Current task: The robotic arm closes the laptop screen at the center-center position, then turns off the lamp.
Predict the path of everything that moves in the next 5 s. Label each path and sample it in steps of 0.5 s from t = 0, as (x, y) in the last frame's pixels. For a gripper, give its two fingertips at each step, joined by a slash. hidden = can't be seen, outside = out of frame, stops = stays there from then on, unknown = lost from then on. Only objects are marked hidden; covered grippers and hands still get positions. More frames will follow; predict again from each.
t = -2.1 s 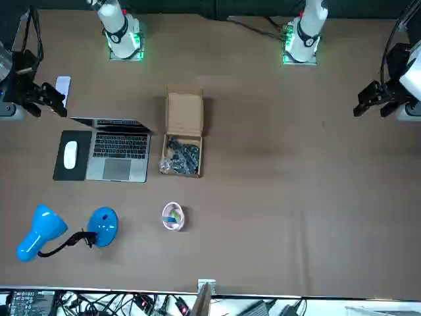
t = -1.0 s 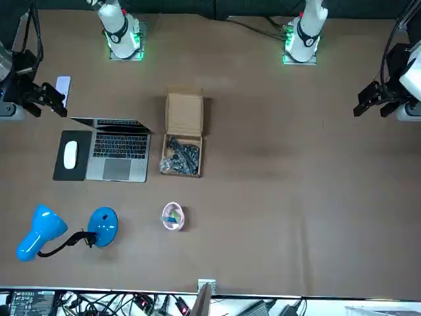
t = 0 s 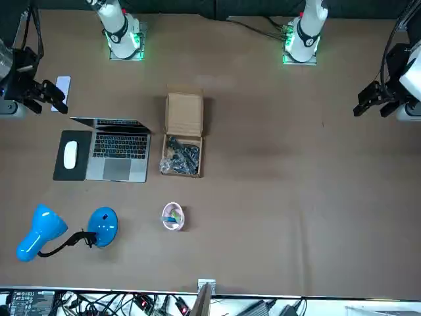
left gripper: (66, 113)/(39, 113) (70, 85)/(44, 85) (79, 68)/(58, 68) (82, 67)/(71, 67) (86, 74)/(82, 74) (95, 90)/(90, 90) (99, 101)/(95, 101) (104, 112)/(99, 112) (105, 119)/(100, 119) (105, 125)/(101, 125) (105, 131)/(101, 131)

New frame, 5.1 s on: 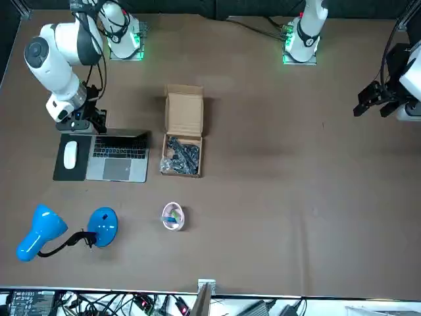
left gripper: (105, 132)/(101, 132) (109, 145)/(105, 145) (112, 155)/(108, 155) (115, 161)/(111, 161) (118, 165)/(114, 165) (118, 168)/(114, 168) (115, 172)/(111, 172) (112, 175)/(108, 175) (109, 178)/(104, 178) (107, 181)/(102, 181) (107, 185)/(102, 185)

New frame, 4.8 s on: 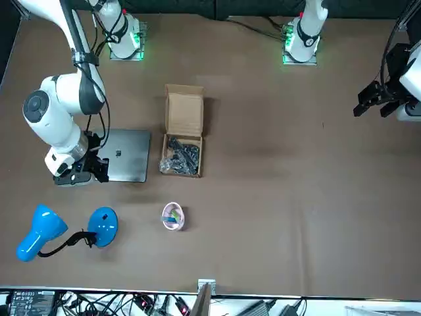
left gripper: (107, 182)/(103, 182) (107, 191)/(102, 191) (111, 195)/(107, 195) (111, 201)/(106, 201) (111, 205)/(106, 205) (109, 210)/(105, 210) (108, 213)/(104, 213) stops

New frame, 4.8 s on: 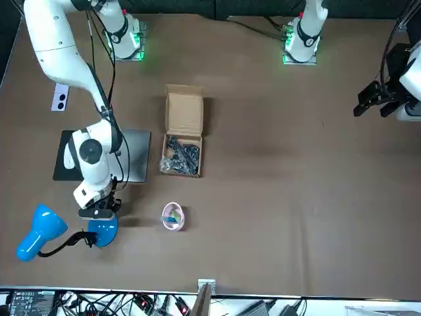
left gripper: (108, 215)/(104, 215) (108, 216)/(104, 216) (107, 217)/(103, 217) (107, 217)/(103, 217) (107, 217)/(103, 217) (106, 215)/(102, 215) (103, 212)/(99, 212) (103, 202)/(98, 202) (105, 180)/(101, 180) (92, 154)/(87, 154) (79, 127)/(73, 127)

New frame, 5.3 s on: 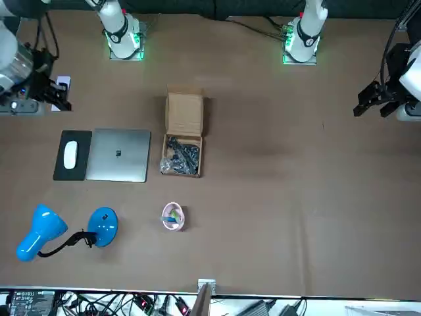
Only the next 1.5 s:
left gripper: (70, 110)/(64, 110) (63, 101)/(52, 102) (65, 101)/(44, 101) (66, 101)/(39, 100)

